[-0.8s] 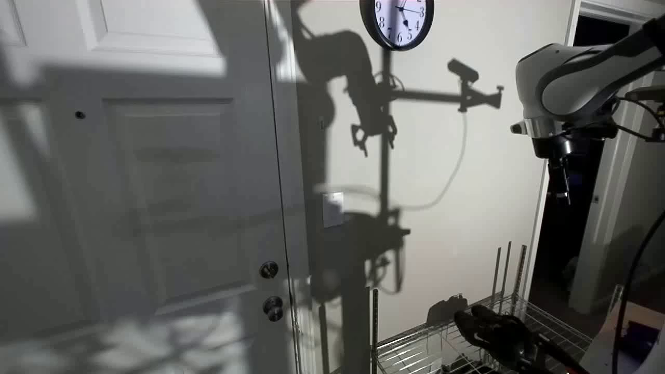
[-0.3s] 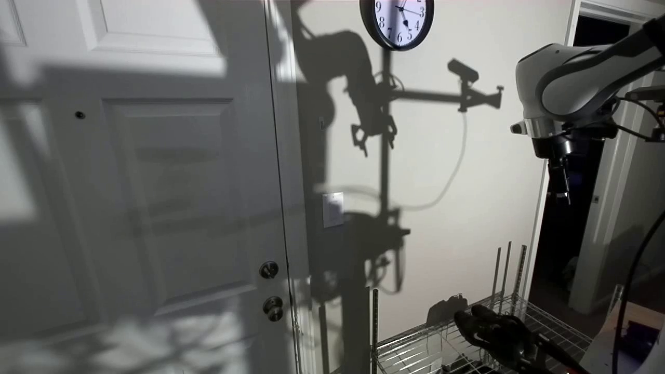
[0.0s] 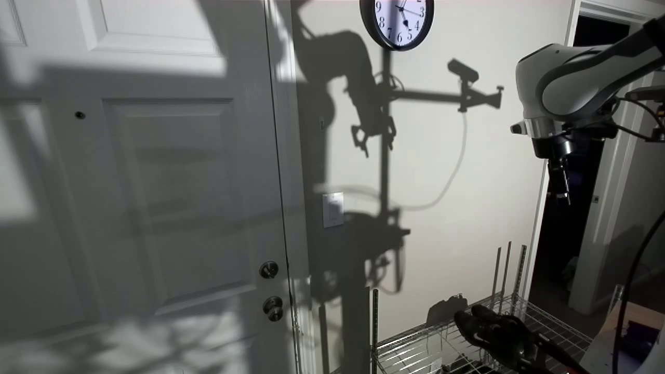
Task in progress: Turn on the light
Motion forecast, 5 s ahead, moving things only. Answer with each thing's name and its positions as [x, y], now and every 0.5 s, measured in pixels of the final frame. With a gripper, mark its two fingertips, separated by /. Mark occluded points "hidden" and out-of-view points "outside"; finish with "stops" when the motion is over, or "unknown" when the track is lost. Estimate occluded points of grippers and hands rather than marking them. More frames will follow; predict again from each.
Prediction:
gripper: [565, 188]/[564, 204] [558, 198]/[558, 206] [517, 206]/[517, 206] [478, 209]/[478, 210] [443, 208]/[443, 208] [421, 211]/[421, 211] [415, 215]/[415, 215] [415, 215]/[415, 215] [413, 216]/[413, 217] [383, 216]/[383, 217] [360, 217]/[360, 217]

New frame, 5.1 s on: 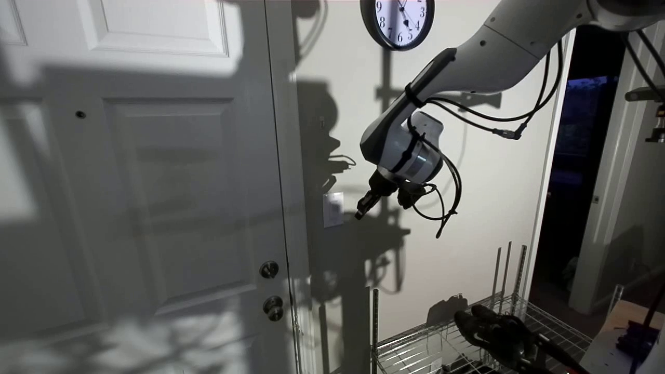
gripper: [358, 217]/[357, 217] [348, 217]/[347, 217] [339, 210]/[339, 210] [339, 208]/[339, 208] [339, 208]/[338, 208] [335, 203]/[335, 203] [340, 219]/[340, 219] [346, 219]/[346, 219] [343, 211]/[343, 211] [338, 211]/[338, 211] [335, 208]/[334, 208]

